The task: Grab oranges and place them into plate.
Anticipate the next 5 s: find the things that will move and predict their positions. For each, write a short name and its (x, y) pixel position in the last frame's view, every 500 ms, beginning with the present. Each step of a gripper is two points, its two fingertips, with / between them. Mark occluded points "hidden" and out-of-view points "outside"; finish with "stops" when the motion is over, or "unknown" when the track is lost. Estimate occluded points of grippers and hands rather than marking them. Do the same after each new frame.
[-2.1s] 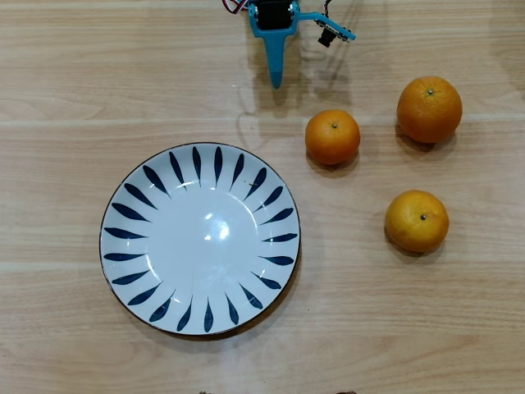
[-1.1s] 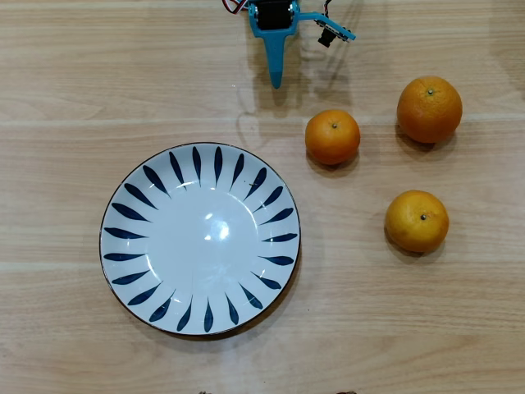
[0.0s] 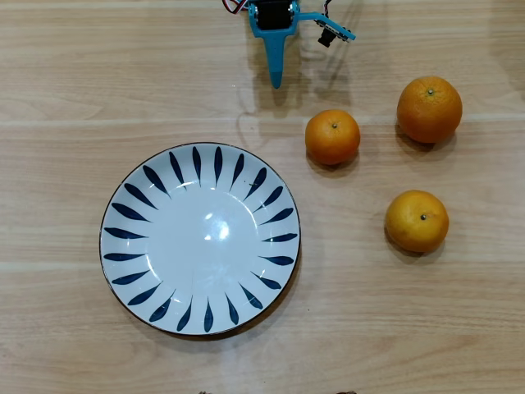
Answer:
gripper: (275, 91)/(275, 91) (275, 83)/(275, 84) (307, 63)/(307, 63) (324, 85)/(324, 86) (330, 87)/(330, 88) (336, 88)/(340, 120) (332, 101)/(332, 138) (333, 103)/(331, 165) (330, 115)/(327, 177) (325, 107)/(312, 163) (324, 111)/(318, 136)

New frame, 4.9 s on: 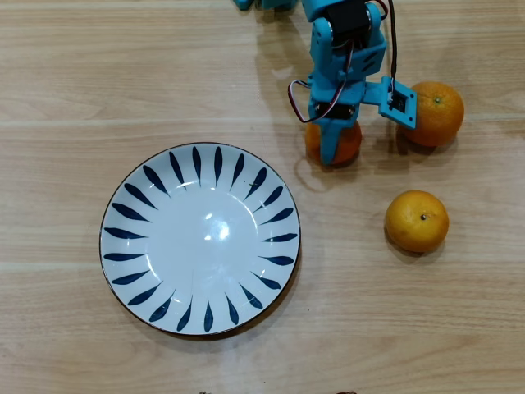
small orange: (333, 137) (328, 118) (263, 116) (181, 141) (163, 167) (186, 260) (195, 276) (194, 274) stops
gripper: (324, 110)/(317, 136) (327, 106)/(320, 131) (271, 118)/(251, 133) (177, 169)/(146, 171) (177, 181)/(144, 181) (217, 183)/(158, 190) (316, 108)/(313, 109) (386, 33)/(385, 33) (440, 52)/(439, 52) (451, 56)/(396, 77) (460, 86)/(408, 105)

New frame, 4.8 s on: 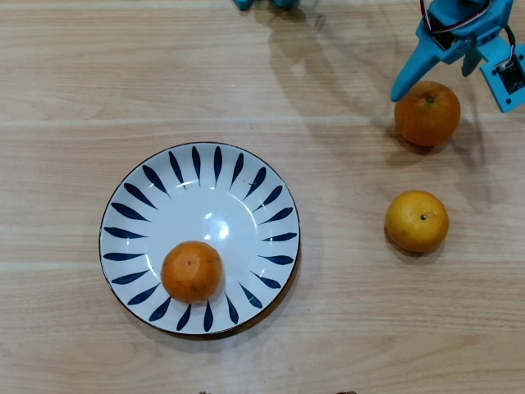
large orange: (427, 113) (427, 113) (427, 113) (429, 115) (387, 123) (247, 137) (195, 159) (174, 179) (153, 204) (146, 212) (147, 210)
gripper: (460, 76)/(406, 96) (461, 96)/(410, 116) (449, 106)/(400, 126) (450, 108)/(413, 123) (418, 114)/(380, 135) (268, 139)/(221, 152) (213, 169)/(169, 177) (212, 172)/(160, 179) (225, 175)/(173, 183) (352, 143)/(348, 145) (439, 157)/(435, 158)

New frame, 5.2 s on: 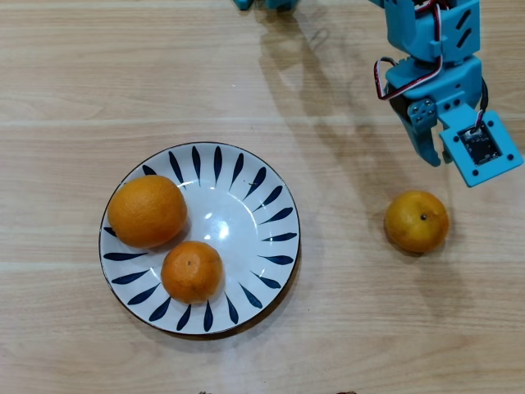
yellowish orange: (417, 221) (417, 221) (417, 221) (417, 221) (417, 221) (420, 223) (409, 223) (344, 212) (279, 202) (228, 194) (232, 194)
gripper: (441, 165)/(438, 166) (443, 196)/(386, 211) (450, 200)/(389, 214) (474, 210)/(412, 228) (448, 213)/(390, 229) (442, 225)/(405, 234) (441, 220)/(409, 232) (317, 188)/(282, 198) (251, 191)/(217, 195) (261, 189)/(203, 196) (278, 136)/(276, 136)

